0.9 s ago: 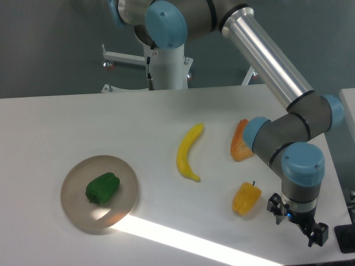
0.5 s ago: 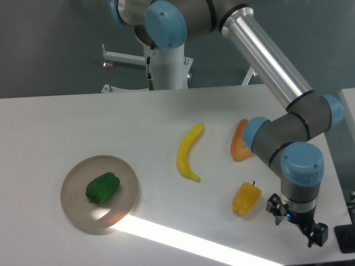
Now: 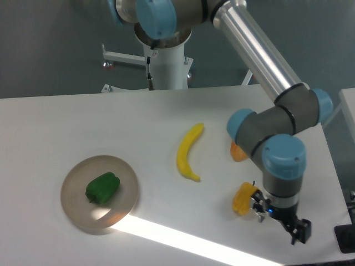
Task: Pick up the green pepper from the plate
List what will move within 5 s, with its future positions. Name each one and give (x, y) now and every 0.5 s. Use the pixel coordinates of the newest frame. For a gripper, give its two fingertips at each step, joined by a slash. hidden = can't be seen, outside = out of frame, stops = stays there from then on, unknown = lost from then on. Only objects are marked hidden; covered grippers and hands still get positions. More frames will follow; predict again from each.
green pepper: (103, 188) (103, 188) (103, 188) (103, 188) (103, 188) (103, 188) (103, 188) (103, 188) (101, 189) (99, 190) (144, 190)
gripper: (299, 244)/(267, 223) (237, 215)/(206, 198) (174, 202)/(142, 190) (141, 191)/(112, 178) (125, 186)/(99, 171) (122, 185)/(98, 169) (119, 188)/(95, 172) (117, 193)/(93, 176) (109, 191)/(99, 184) (108, 191)/(99, 184) (137, 200)/(127, 193)

